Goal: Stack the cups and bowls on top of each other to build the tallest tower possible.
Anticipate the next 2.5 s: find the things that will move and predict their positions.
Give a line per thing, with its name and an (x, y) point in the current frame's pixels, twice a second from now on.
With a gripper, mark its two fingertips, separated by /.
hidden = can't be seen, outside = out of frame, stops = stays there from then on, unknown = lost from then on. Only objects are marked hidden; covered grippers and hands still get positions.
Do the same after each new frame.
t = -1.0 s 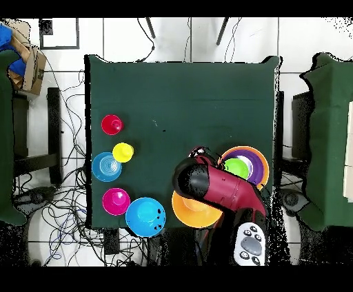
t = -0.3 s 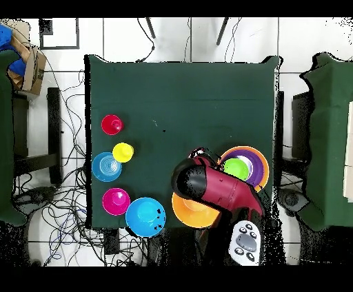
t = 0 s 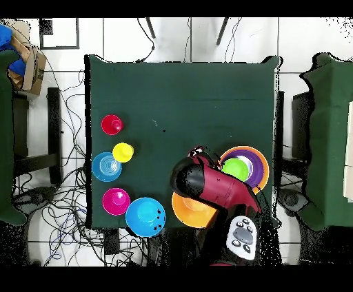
gripper: (207, 150)/(215, 157) (204, 146)/(212, 154) (210, 159)/(217, 168) (205, 157)/(213, 166) (202, 153)/(209, 162) (192, 151)/(200, 159)

